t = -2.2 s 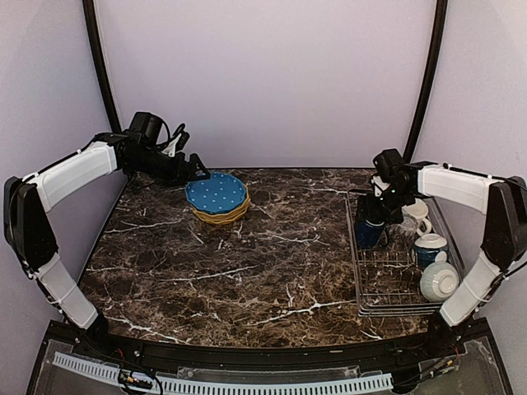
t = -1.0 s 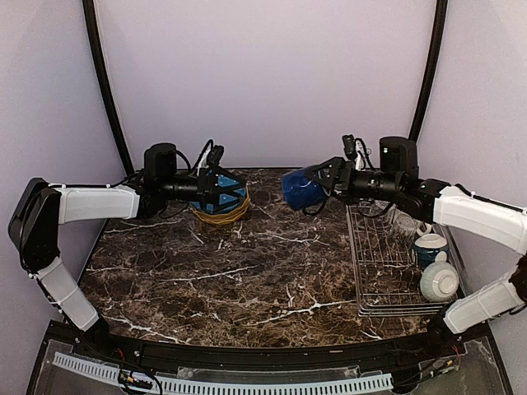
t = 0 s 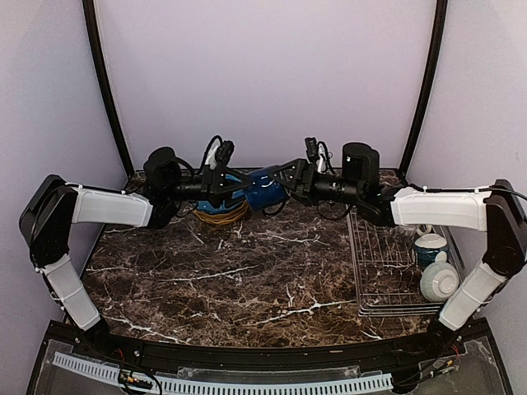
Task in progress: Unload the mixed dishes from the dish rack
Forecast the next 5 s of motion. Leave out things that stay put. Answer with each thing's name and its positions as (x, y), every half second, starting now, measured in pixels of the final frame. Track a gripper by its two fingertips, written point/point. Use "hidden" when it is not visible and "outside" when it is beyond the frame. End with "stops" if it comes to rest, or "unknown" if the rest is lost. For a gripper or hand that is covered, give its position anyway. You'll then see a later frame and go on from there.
dark blue mug: (266, 190) (257, 195) (243, 215) (235, 231) (217, 235) stops
clear glass tumbler: (402, 231) (402, 231) (402, 231) (402, 231) (402, 231) (402, 231) (402, 231) (402, 231) (402, 231) (399, 219) (356, 198)
robot's left gripper: (256, 191)/(252, 182) (255, 188)/(254, 186) (248, 212)/(250, 212) (235, 238)/(238, 240) (226, 241)/(228, 242) (221, 236)/(232, 242) (220, 222)/(240, 232) (212, 186)/(235, 195) (212, 181)/(235, 190) (214, 183)/(238, 192) (234, 188)/(254, 197)
robot's right gripper: (268, 174)/(279, 187) (264, 175)/(273, 188) (314, 176)/(333, 192) (329, 180)/(352, 194) (335, 180)/(359, 192) (345, 192)/(374, 200) (380, 206)/(411, 211) (394, 217)/(420, 220) (394, 220)/(414, 223) (393, 204)/(413, 209) (371, 173)/(382, 185)

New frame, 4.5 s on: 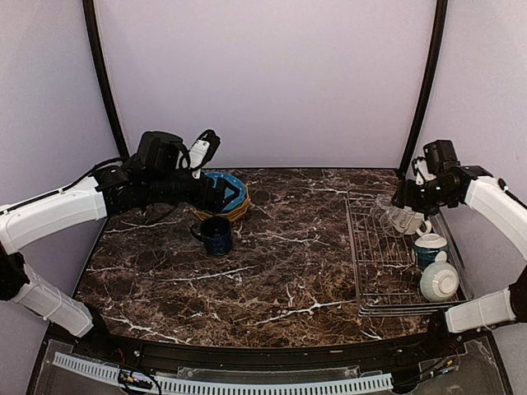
clear glass tumbler: (399, 218) (353, 196) (303, 191) (266, 193) (265, 195) (220, 232) (198, 270) (204, 269) stops
robot's left gripper: (214, 183)/(238, 192) (237, 190)/(256, 198) (258, 203)/(262, 199) (259, 195)/(258, 191) (260, 193)/(259, 192) (227, 228)/(228, 227) (208, 267)/(211, 268) (212, 272)/(217, 273) (207, 261)/(226, 266) (205, 232)/(228, 240) (199, 231)/(221, 240)
robot's right gripper: (393, 201)/(412, 207) (367, 172)/(377, 184) (298, 177)/(303, 187) (271, 173)/(275, 183) (278, 180)/(281, 191) (303, 183)/(318, 185) (313, 196)/(337, 193) (338, 188)/(364, 186) (333, 189)/(365, 185) (362, 187)/(393, 190) (367, 196)/(396, 199)

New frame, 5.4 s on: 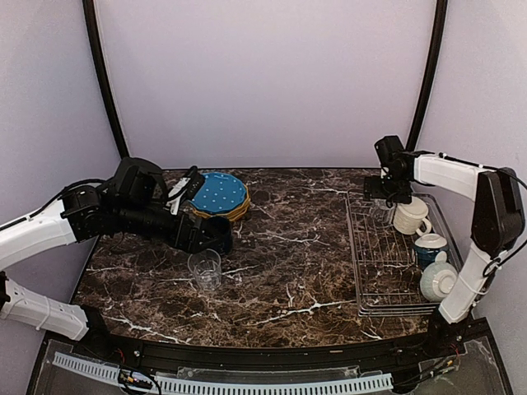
clear glass tumbler: (382, 211) (379, 214) (387, 196) (337, 192) (292, 200) (261, 209) (235, 211) (190, 238) (193, 255) (198, 258) (198, 258)
robot's left gripper: (201, 231)/(223, 239) (206, 234)/(229, 242) (210, 233)/(233, 240) (230, 219)/(247, 220) (256, 210)/(258, 203) (258, 208)/(257, 206) (239, 208)/(241, 208) (197, 242)/(199, 243) (196, 257)/(203, 259) (190, 239)/(210, 248) (203, 153)/(231, 166)
robot's right gripper: (368, 196)/(397, 199) (370, 204)/(392, 206) (382, 185)/(402, 188) (352, 181)/(359, 186) (284, 194)/(282, 193) (268, 202)/(266, 202) (293, 182)/(303, 186) (304, 195)/(321, 199) (304, 198)/(322, 202) (303, 197)/(322, 201) (320, 214)/(349, 215)

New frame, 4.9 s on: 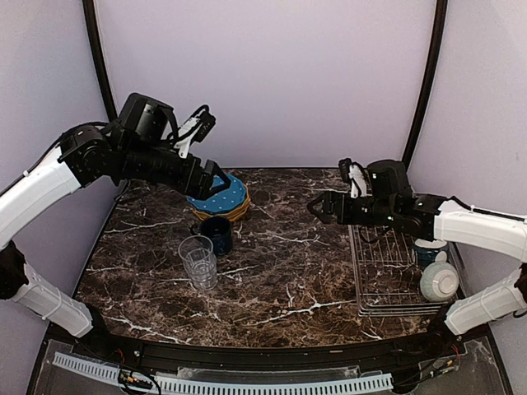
cream mug: hidden (412, 216) (412, 216) (411, 216) (407, 216) (401, 212) (409, 190) (382, 168) (296, 172) (275, 163) (256, 170)
robot's left gripper: (202, 172)/(229, 183) (195, 156)/(225, 176) (193, 157)/(223, 178) (189, 155)/(219, 176) (190, 156)/(219, 177) (191, 156)/(220, 177) (194, 161)/(224, 181) (202, 167)/(231, 185) (257, 169)/(268, 165) (267, 162)/(267, 155) (259, 156)/(260, 154)
robot's right gripper: (309, 206)/(335, 208) (371, 203)/(403, 207) (416, 213)/(441, 219) (421, 222)/(436, 222) (413, 229)/(421, 228) (407, 224)/(411, 223) (414, 205)/(418, 205) (388, 184)/(391, 186) (305, 190)/(307, 191) (285, 186)/(285, 186) (282, 181)/(285, 185)

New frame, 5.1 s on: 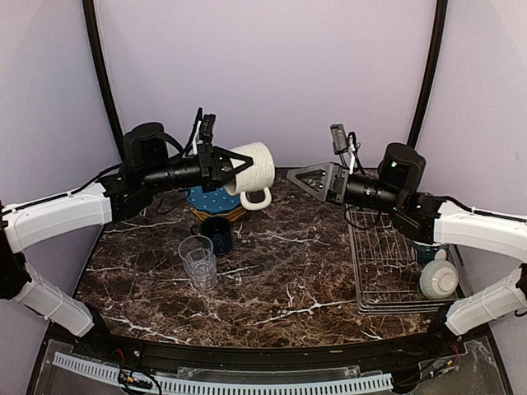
cream mug: (250, 172) (156, 186) (157, 223) (168, 236) (171, 237) stops
teal and white bowl: (431, 249) (431, 249) (431, 249) (431, 249) (431, 249) (431, 249) (431, 249) (429, 248) (422, 239) (398, 230) (371, 227)
robot's left gripper: (249, 161)/(249, 159) (160, 162)/(163, 161) (169, 215)/(172, 214) (180, 231)/(182, 231) (183, 229)/(188, 229) (176, 217)/(187, 216) (178, 159)/(192, 154) (186, 174)/(198, 170) stops
robot's right gripper: (288, 176)/(295, 178) (320, 175)/(340, 175) (326, 183)/(349, 181) (332, 191)/(359, 187) (354, 202)/(386, 202) (405, 206)/(434, 222) (431, 217)/(453, 242) (431, 231)/(448, 258) (426, 215)/(441, 243) (410, 201)/(425, 227) (389, 204)/(408, 222)

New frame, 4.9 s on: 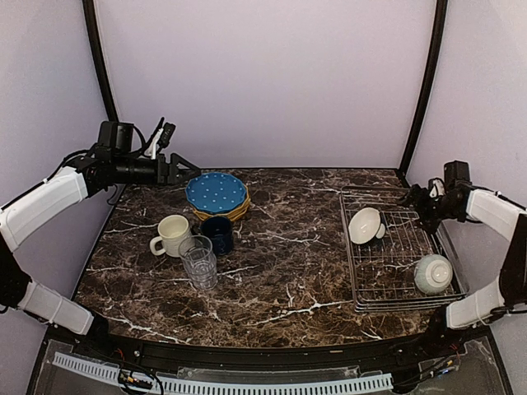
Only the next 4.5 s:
teal and white bowl: (367, 227) (384, 227) (372, 223) (376, 222) (381, 203) (313, 177) (267, 221) (256, 234) stops
robot's right gripper: (397, 202)/(414, 222) (378, 219)/(397, 231) (386, 211)/(407, 221) (383, 231)/(389, 233) (395, 213)/(396, 213) (330, 175)/(331, 175) (269, 223)/(271, 223) (269, 230)/(274, 228) (274, 208)/(303, 200) (366, 230)/(404, 227)

